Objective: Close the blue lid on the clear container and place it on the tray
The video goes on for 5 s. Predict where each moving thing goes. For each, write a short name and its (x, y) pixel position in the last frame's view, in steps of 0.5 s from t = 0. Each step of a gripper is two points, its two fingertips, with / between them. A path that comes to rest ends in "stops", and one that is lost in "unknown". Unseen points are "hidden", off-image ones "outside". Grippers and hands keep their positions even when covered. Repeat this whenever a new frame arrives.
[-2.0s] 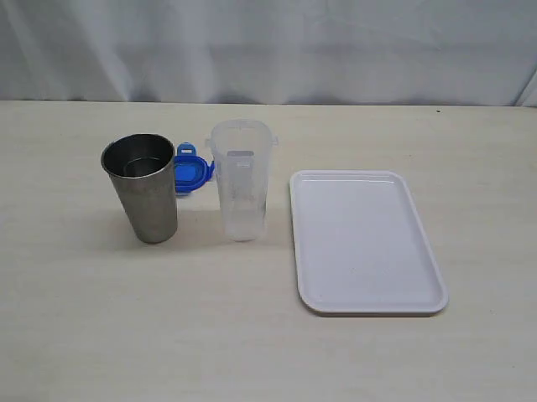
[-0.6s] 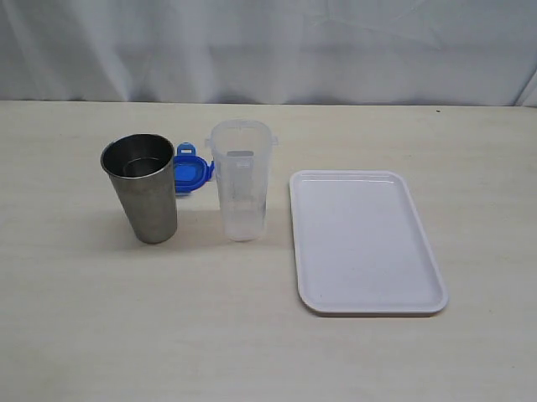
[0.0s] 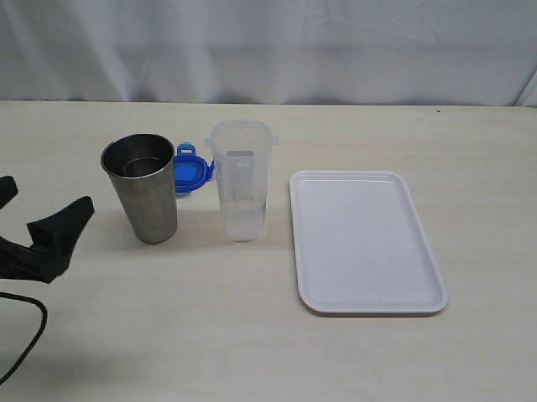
steel cup: (144, 188) (144, 188) (144, 188) (144, 188) (144, 188) (144, 188) (144, 188) (145, 188) (148, 188) (134, 142) (149, 99)
robot's left gripper: (14, 180)/(87, 201) (86, 196)/(140, 223) (119, 186)/(165, 217) (137, 169)/(182, 199) (136, 158)/(182, 187) (136, 156)/(182, 185) (141, 159)/(181, 185) (147, 161)/(182, 186) (148, 161)/(183, 186) (133, 115)/(173, 139) (147, 66)/(190, 92)

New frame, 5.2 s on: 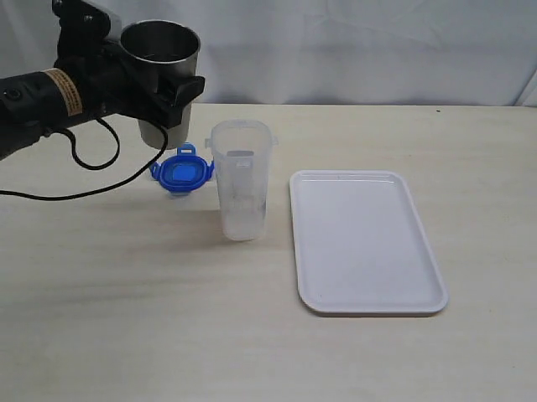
steel cup: (162, 82) (172, 88) (183, 94) (190, 93) (195, 90) (198, 90) (200, 88) stops
robot's left gripper: (160, 52)/(204, 80) (171, 66)/(213, 90) (183, 70)/(222, 97) (181, 60)/(221, 85) (197, 64)/(237, 90) (202, 64)/(238, 100) (210, 59)/(243, 102) (212, 56)/(242, 105) (213, 53)/(241, 105) (213, 46)/(239, 101) (213, 47)/(235, 104)

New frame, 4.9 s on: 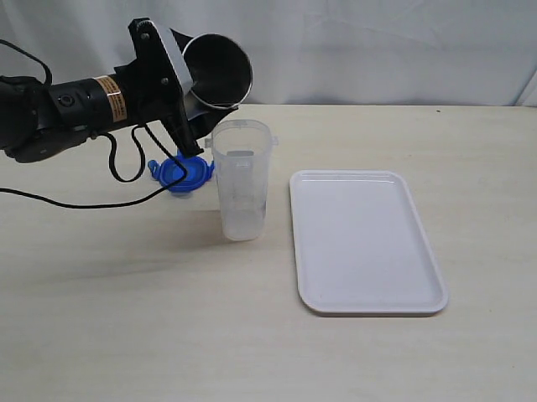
steel cup: (201, 85) (201, 85) (200, 85) (197, 88) (197, 88) (197, 88) (197, 89) (197, 90) (154, 77) (93, 74) (111, 94)
robot's left gripper: (213, 46)/(236, 103) (214, 46)/(234, 105) (215, 46)/(233, 105) (212, 51)/(228, 110) (213, 51)/(227, 110) (213, 51)/(227, 111) (211, 52)/(229, 110) (203, 59)/(237, 103) (128, 38)/(174, 52) (84, 54)/(127, 58) (105, 77)/(144, 85)

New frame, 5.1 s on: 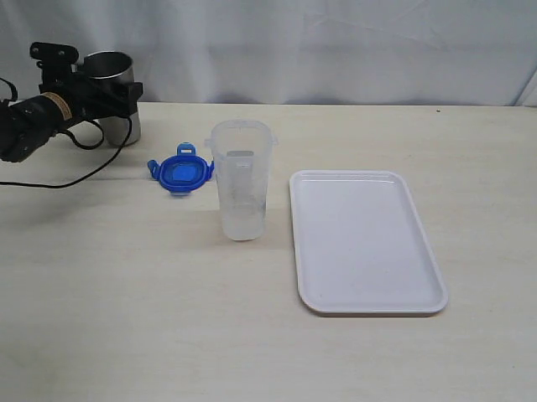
robot's left gripper: (105, 76)/(143, 84) (105, 79)/(143, 87) (103, 80)/(142, 87) (107, 82)/(147, 91) (109, 84)/(149, 92) (98, 85)/(140, 95) (89, 102)/(132, 113) (59, 100)/(108, 112) outside/(10, 79) outside/(22, 218) outside/(35, 165)

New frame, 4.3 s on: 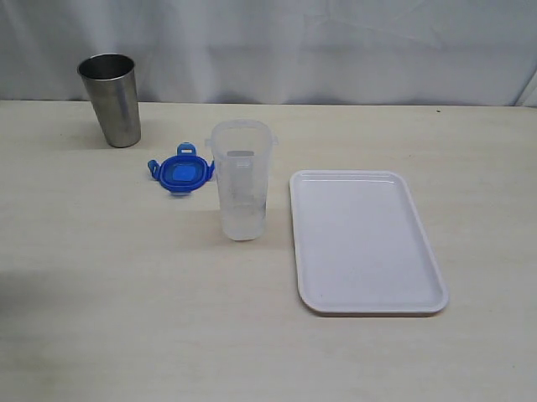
blue lid: (183, 171) (183, 171) (183, 171) (183, 171) (183, 171) (185, 170) (185, 170) (188, 173) (186, 165) (170, 136) (155, 92)
robot's left gripper: outside outside/(32, 182) (46, 175)/(76, 172) (112, 173)/(136, 170) (147, 163)/(172, 164) (141, 169)/(166, 168) (150, 166)/(167, 164) (160, 165)/(163, 165) (162, 175)/(164, 175) (151, 128)/(153, 128) (137, 53)/(139, 54)

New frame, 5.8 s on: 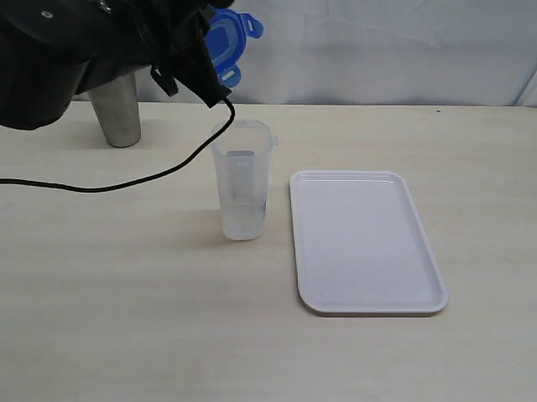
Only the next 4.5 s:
blue lid: (220, 43) (239, 65) (234, 75) (239, 80) hidden hidden hidden hidden hidden hidden
robot's left gripper: (210, 7)/(211, 10) (226, 4)/(226, 7) (225, 43)/(226, 46) (252, 42)/(252, 45) (261, 52)/(262, 55) (259, 64)/(260, 67) (269, 57)/(270, 59) (269, 56)/(270, 59) (268, 61)/(269, 64) (265, 60)/(266, 63)

